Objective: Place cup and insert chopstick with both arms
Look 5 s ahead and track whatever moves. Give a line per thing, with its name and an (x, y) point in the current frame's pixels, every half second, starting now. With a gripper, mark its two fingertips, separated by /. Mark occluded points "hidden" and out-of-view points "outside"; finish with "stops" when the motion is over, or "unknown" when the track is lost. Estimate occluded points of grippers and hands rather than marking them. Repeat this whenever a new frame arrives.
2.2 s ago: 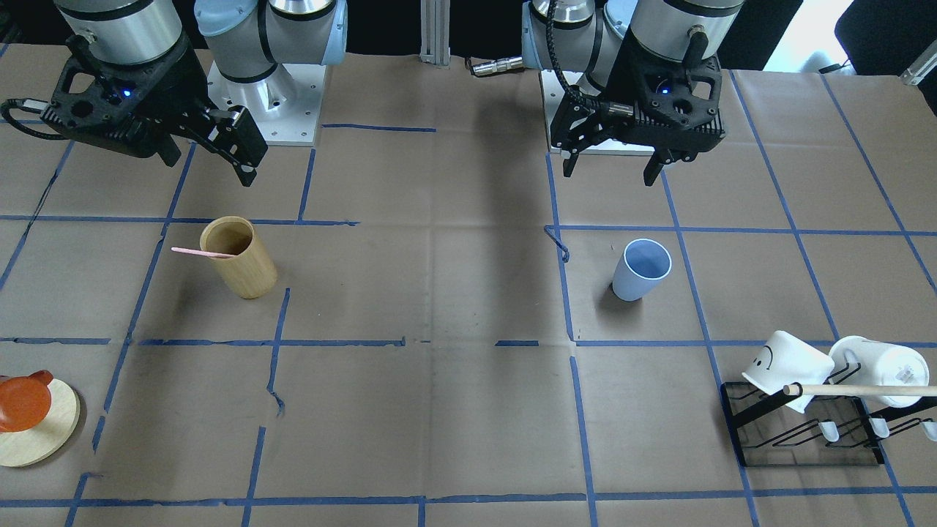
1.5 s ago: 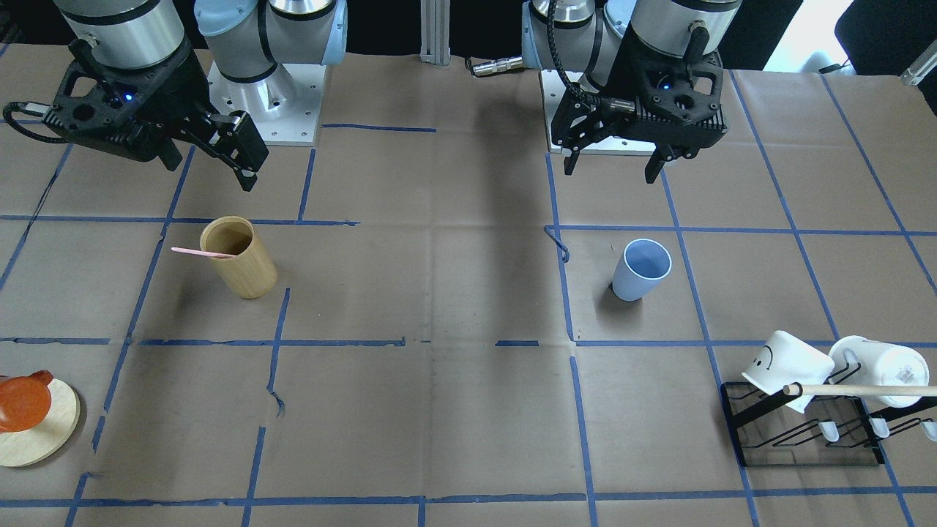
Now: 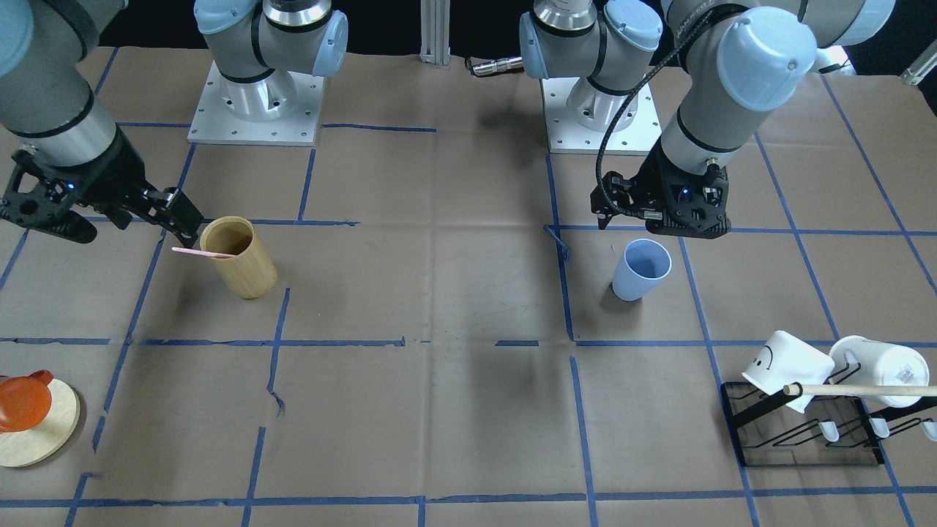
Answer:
light blue cup: (640, 269) (640, 269) (634, 271) (616, 274) (599, 278) (506, 290) (436, 302) (414, 313) stops
pink chopstick: (215, 255) (215, 255) (215, 255) (215, 255) (215, 255) (184, 227) (168, 205) (183, 195) (202, 213) (222, 231) (280, 251)
robot's left gripper: (660, 229)/(602, 224) (651, 253)/(601, 249) (630, 258)/(609, 256) (616, 261)/(613, 261) (556, 266)/(553, 266) (465, 265)/(463, 265) (407, 293)/(405, 293) (409, 299)/(391, 299) (438, 295)/(380, 294) (522, 252)/(456, 247) (616, 191)/(545, 183)
robot's right gripper: (185, 233)/(123, 215) (205, 264)/(148, 247) (208, 261)/(154, 245) (201, 256)/(171, 247) (188, 251)/(184, 250) (150, 239)/(145, 238) (117, 187)/(112, 185) (142, 181)/(136, 180) (146, 192)/(140, 192) (159, 219)/(154, 219) (247, 248)/(242, 247)

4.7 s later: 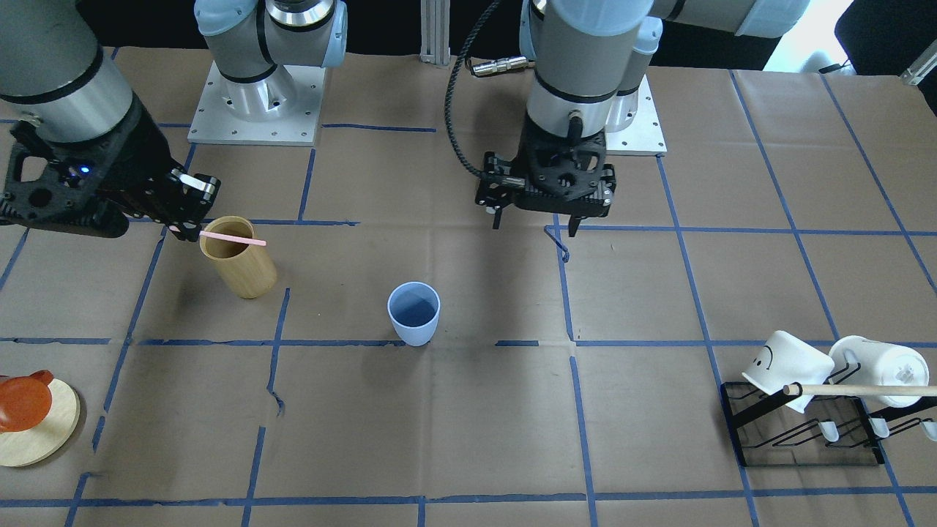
pink chopstick: (228, 237) (306, 258) (384, 279) (407, 289) hidden hidden hidden hidden (403, 324) stops
robot's left gripper: (564, 231)/(495, 224) (624, 184)/(552, 175) stops
robot's right gripper: (180, 230)/(175, 229) (280, 257)/(275, 256) (372, 281)/(368, 280) (393, 288)/(388, 287) (388, 296)/(383, 295) (393, 310)/(388, 310) (395, 319)/(391, 318) (411, 322)/(381, 316) (388, 294)/(316, 282) (278, 214)/(205, 201) (267, 183)/(198, 168)

